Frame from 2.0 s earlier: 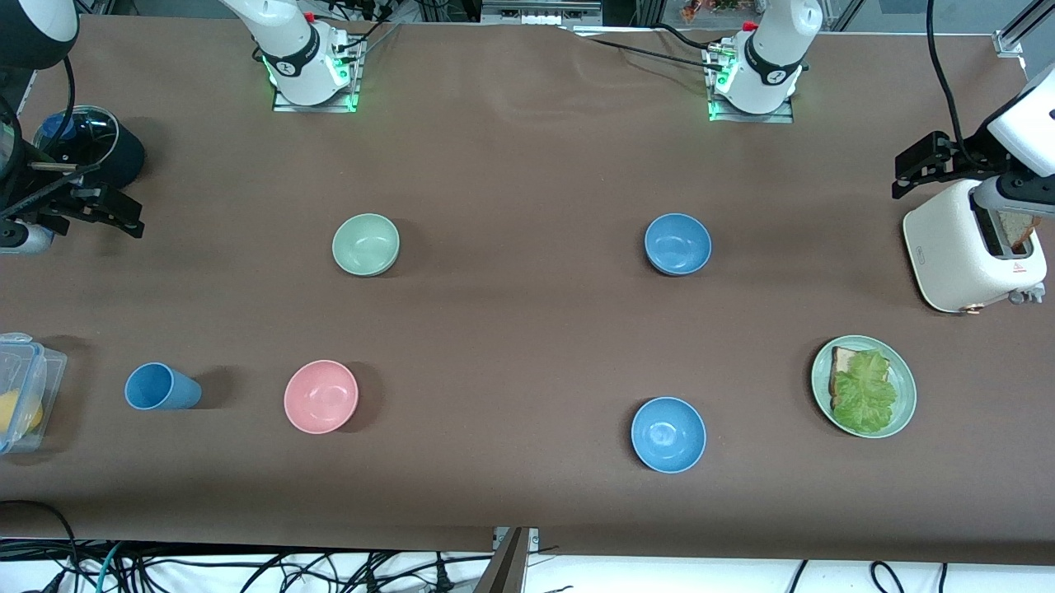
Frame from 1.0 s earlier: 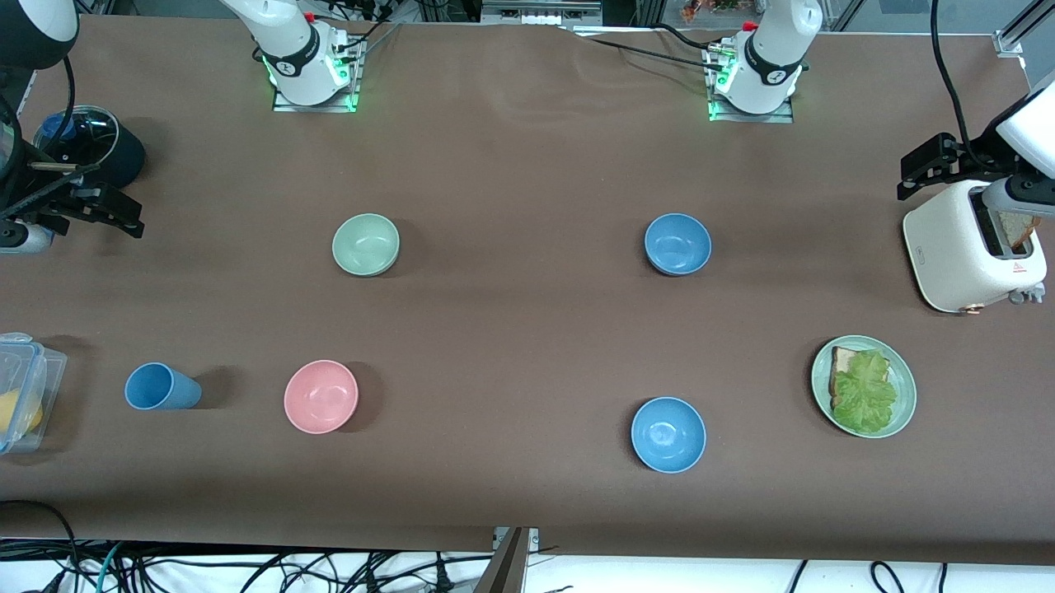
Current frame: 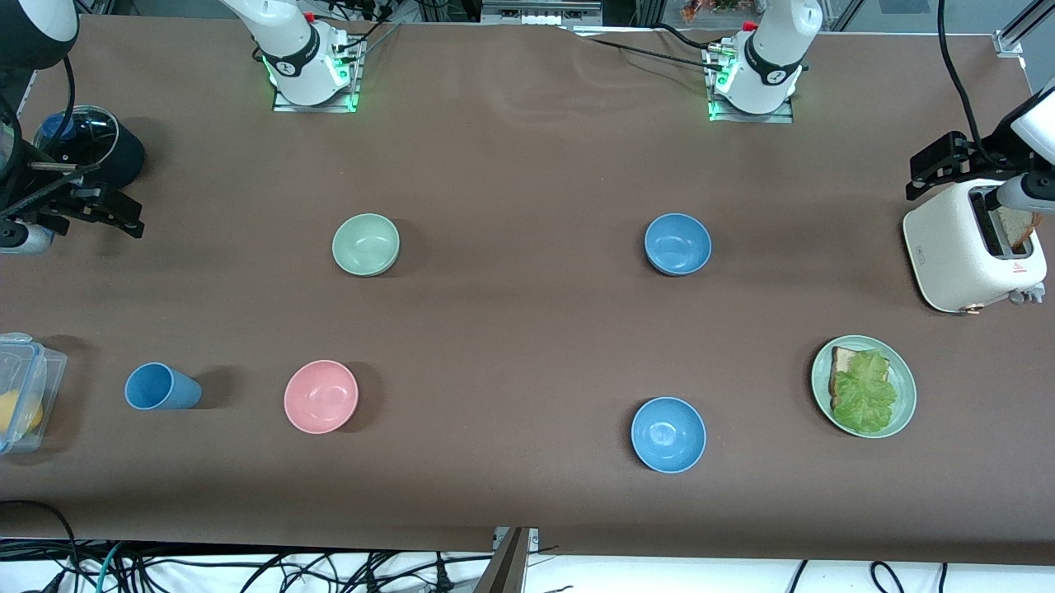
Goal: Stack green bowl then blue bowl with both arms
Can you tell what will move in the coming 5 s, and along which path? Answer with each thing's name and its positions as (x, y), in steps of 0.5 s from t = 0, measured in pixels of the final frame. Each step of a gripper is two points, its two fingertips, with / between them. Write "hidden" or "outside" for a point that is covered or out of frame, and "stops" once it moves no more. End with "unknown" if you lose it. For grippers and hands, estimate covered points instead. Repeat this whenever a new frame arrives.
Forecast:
robot's right gripper: (70, 230)/(138, 232) (70, 230)/(138, 232) (70, 230)/(138, 232) (101, 246)/(164, 247) (196, 281)/(249, 283) (268, 276)/(314, 282) (305, 261)/(347, 266) (306, 250)/(348, 257) (314, 240)/(345, 245) (319, 239)/(344, 243) (329, 241)/(337, 242)

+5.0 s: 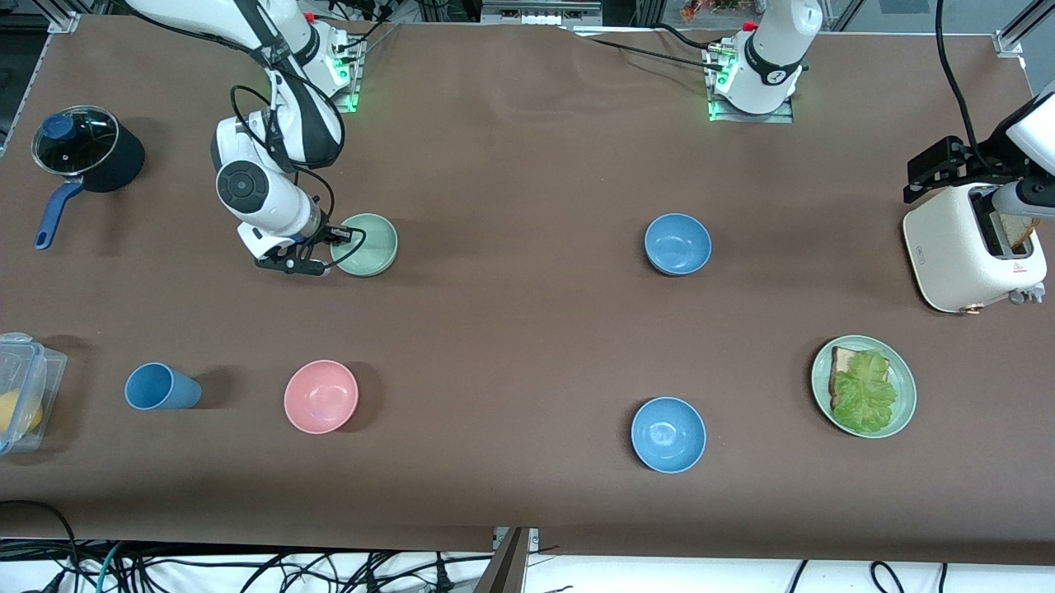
green bowl: (364, 244) (371, 244) (388, 249) (408, 255) (452, 261) (498, 267) stops
robot's left gripper: (908, 196)/(981, 205) (908, 196)/(981, 205) (908, 197)/(981, 205) (908, 197)/(980, 206) (908, 197)/(980, 206) (906, 199)/(979, 207) (906, 199)/(978, 208) (906, 199)/(978, 208) (899, 202)/(970, 210) (861, 204)/(925, 215) (786, 231)/(844, 241)
robot's right gripper: (328, 241)/(337, 242) (340, 242)/(342, 242) (342, 251)/(344, 251) (369, 249)/(371, 250) (442, 254)/(445, 254) (468, 257)/(469, 258) (476, 255)/(478, 256) (465, 251)/(490, 258) (379, 277)/(430, 282) (232, 291)/(292, 294) (127, 269)/(187, 275)

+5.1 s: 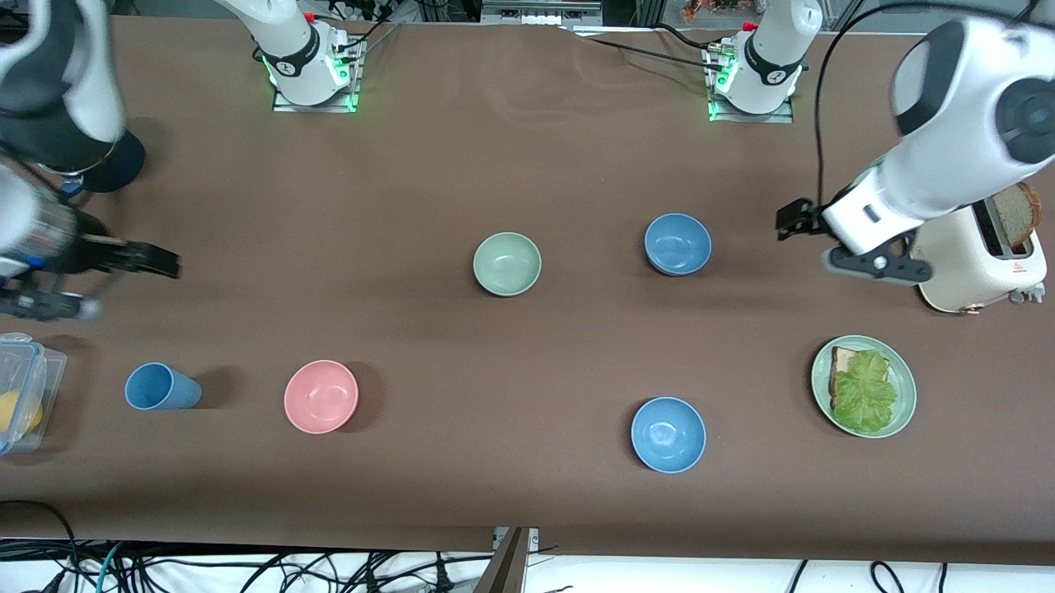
blue bowl: (678, 244) (678, 244) (678, 244) (674, 243) (664, 245) (675, 238) (642, 227) (562, 220) (520, 236) (510, 249) (504, 257)
robot's left gripper: (780, 235)/(837, 246) (728, 256)/(776, 266) (687, 258)/(728, 269) (676, 254)/(702, 265) (689, 259)/(691, 260) (698, 256)/(700, 256) (692, 243)/(694, 245) (593, 233)/(596, 234) (548, 246)/(551, 247) (541, 261)/(543, 262) (535, 266)/(537, 267)
robot's right gripper: (113, 266)/(174, 272) (88, 244)/(148, 248) (82, 238)/(145, 240) (63, 235)/(128, 238) (55, 236)/(121, 239) stops

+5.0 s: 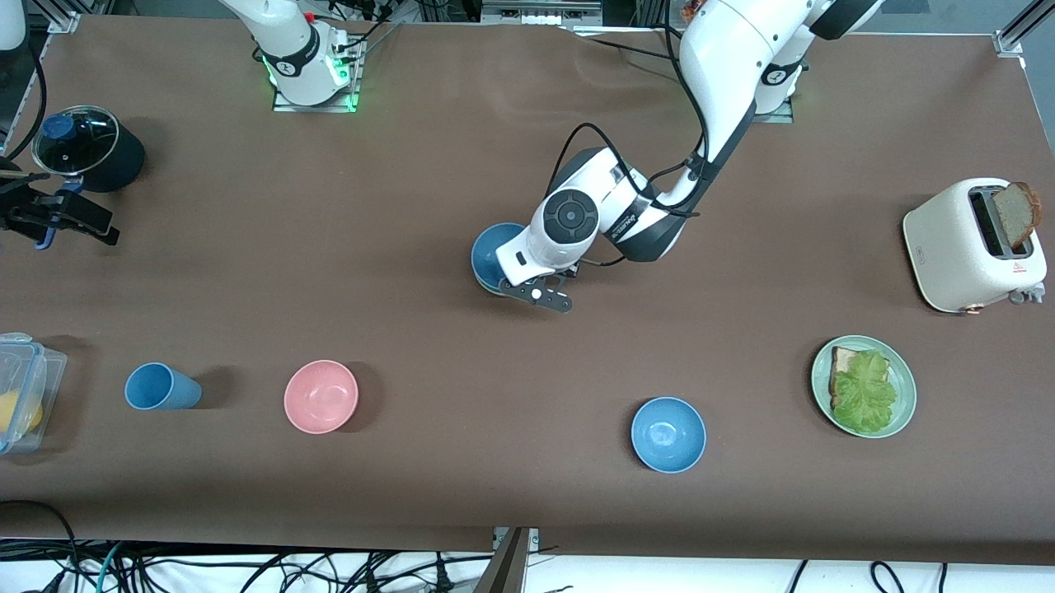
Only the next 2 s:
robot's left gripper: (535, 266)/(537, 267) (529, 266)/(533, 268) (518, 266)/(543, 274) (560, 242)/(613, 254) (689, 216)/(753, 218)

